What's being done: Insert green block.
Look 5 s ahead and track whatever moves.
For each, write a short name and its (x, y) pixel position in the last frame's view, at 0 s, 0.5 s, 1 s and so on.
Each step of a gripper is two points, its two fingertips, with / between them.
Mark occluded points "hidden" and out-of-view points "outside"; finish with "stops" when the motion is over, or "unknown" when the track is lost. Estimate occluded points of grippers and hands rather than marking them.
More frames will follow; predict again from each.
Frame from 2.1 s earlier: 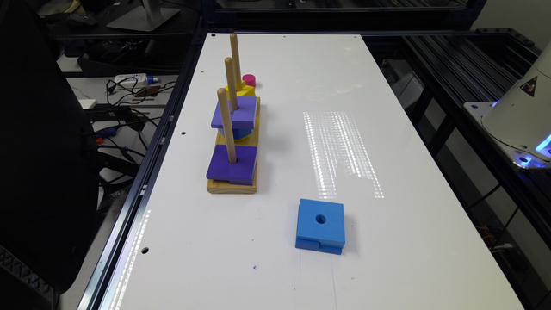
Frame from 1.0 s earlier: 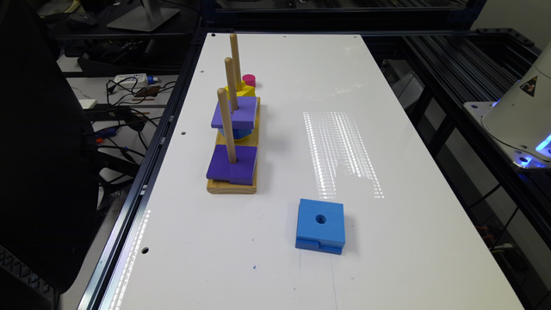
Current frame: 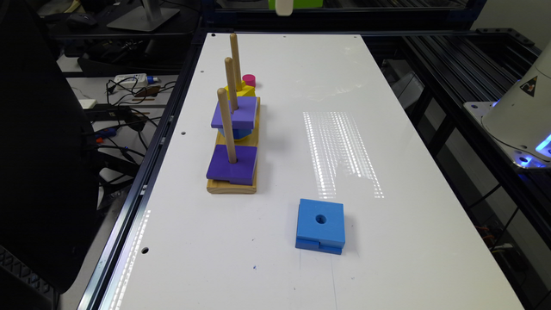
green block: (295, 0) (279, 22) (263, 43) (253, 56) (252, 58) (253, 58) (254, 59) (254, 59) (254, 58) (251, 58) (240, 59)
white robot gripper: (284, 14)/(284, 0) (268, 42)/(270, 24) (251, 71)/(256, 48) (242, 84)/(247, 60) (241, 86)/(246, 62) (242, 87)/(247, 63) (243, 87)/(248, 63) (243, 87)/(248, 63) (243, 87)/(248, 63) (240, 86)/(245, 62) (228, 87)/(235, 63)

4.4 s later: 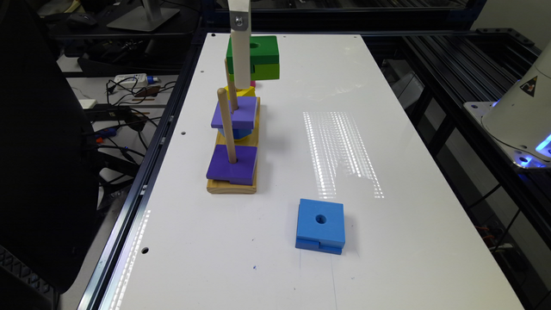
green block: (253, 58) (242, 59) (231, 60) (229, 61) (230, 67) (230, 67) (230, 69) (230, 70) (230, 75) (230, 80) (230, 82)
white robot gripper: (242, 86)/(247, 62) (231, 87)/(237, 63) (220, 88)/(227, 64) (218, 90)/(226, 65) (219, 96)/(226, 71) (219, 96)/(226, 71) (219, 97)/(226, 73) (219, 98)/(226, 74) (220, 102)/(226, 78) (220, 107)/(227, 83) (220, 111)/(227, 86)

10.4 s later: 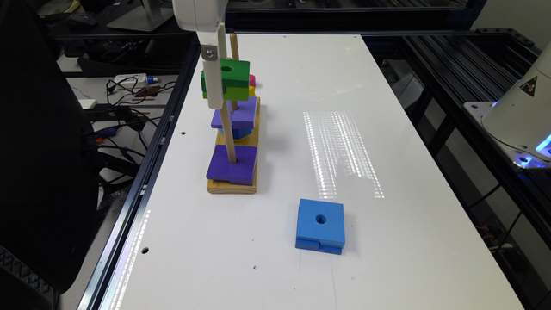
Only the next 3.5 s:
green block: (226, 79) (220, 84) (220, 95) (220, 95) (220, 95) (220, 96) (221, 102) (222, 105)
white robot gripper: (215, 108)/(223, 83) (210, 111)/(219, 86) (210, 122)/(218, 96) (210, 122)/(218, 96) (210, 122)/(218, 96) (210, 122)/(218, 97) (212, 129)/(219, 103) (213, 133)/(220, 107)

